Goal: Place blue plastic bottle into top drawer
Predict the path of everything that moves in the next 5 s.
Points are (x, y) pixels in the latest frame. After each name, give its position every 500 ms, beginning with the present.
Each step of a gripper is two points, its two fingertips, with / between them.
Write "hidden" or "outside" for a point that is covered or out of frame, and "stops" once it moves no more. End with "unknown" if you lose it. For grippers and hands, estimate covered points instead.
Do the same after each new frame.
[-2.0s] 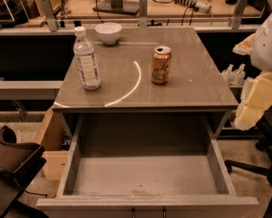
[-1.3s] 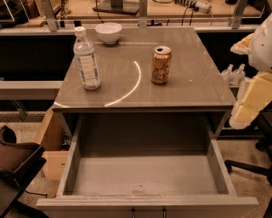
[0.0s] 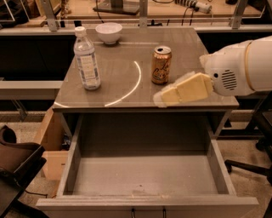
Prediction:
robot gripper: (156, 101)/(201, 58) (143, 76)/(198, 42) (131, 69)/(191, 39) (120, 72)/(181, 42) (94, 75)/(157, 45) (69, 77)/(133, 45) (54, 79)/(115, 46) (51, 77)/(109, 45) (51, 74)/(106, 42) (52, 73)/(104, 43) (54, 73)/(103, 46)

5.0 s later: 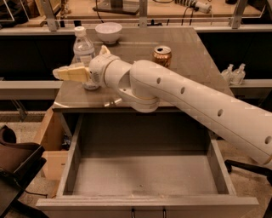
clear plastic bottle with blue label: (87, 61) (87, 61) (84, 61) (81, 61) (81, 61) (80, 61) (85, 70) (91, 90) (94, 97) stops
robot gripper: (54, 73)/(103, 46) (55, 72)/(99, 50) (60, 67)/(93, 53) (64, 64)/(89, 54) (64, 64)/(89, 54) (64, 64)/(89, 54) (68, 75)/(94, 62) (73, 95)/(101, 82) (75, 101)/(104, 89) stops

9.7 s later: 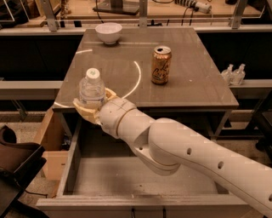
robot gripper: (74, 101)/(104, 89) (74, 101)/(104, 89) (74, 101)/(104, 89) (74, 101)/(104, 89) (74, 101)/(104, 89) (74, 101)/(104, 89) (74, 101)/(104, 89) (74, 101)/(104, 89) (74, 101)/(104, 89) (74, 102)/(104, 89) (71, 106)/(105, 89)

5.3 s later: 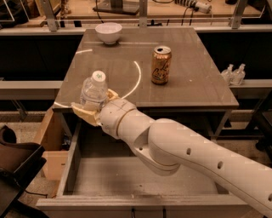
clear plastic bottle with blue label: (94, 96) (93, 95) (92, 93) (94, 77) (97, 78) (100, 88) (103, 97) (101, 96) (98, 95) (97, 109) (96, 123)
robot gripper: (72, 105)/(107, 89) (73, 103)/(105, 90) (72, 103)/(104, 89) (73, 87)/(107, 74) (78, 92)/(111, 75) (85, 108)/(116, 85) (93, 123)/(122, 94) (91, 122)/(119, 92) (90, 121)/(116, 90) (88, 131)/(113, 103) (87, 140)/(109, 115)

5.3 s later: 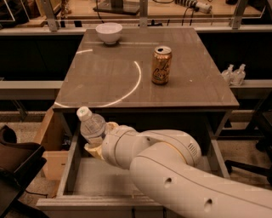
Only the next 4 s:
clear plastic bottle with blue label: (95, 132) (93, 129) (93, 132) (94, 139) (94, 149) stops
robot gripper: (85, 147)/(107, 124) (84, 143)/(104, 122) (85, 144)/(104, 123) (85, 150)/(104, 131) (84, 158)/(103, 140) (83, 160)/(103, 141) (82, 160)/(102, 141) (81, 164)/(104, 139) (75, 177)/(110, 132)

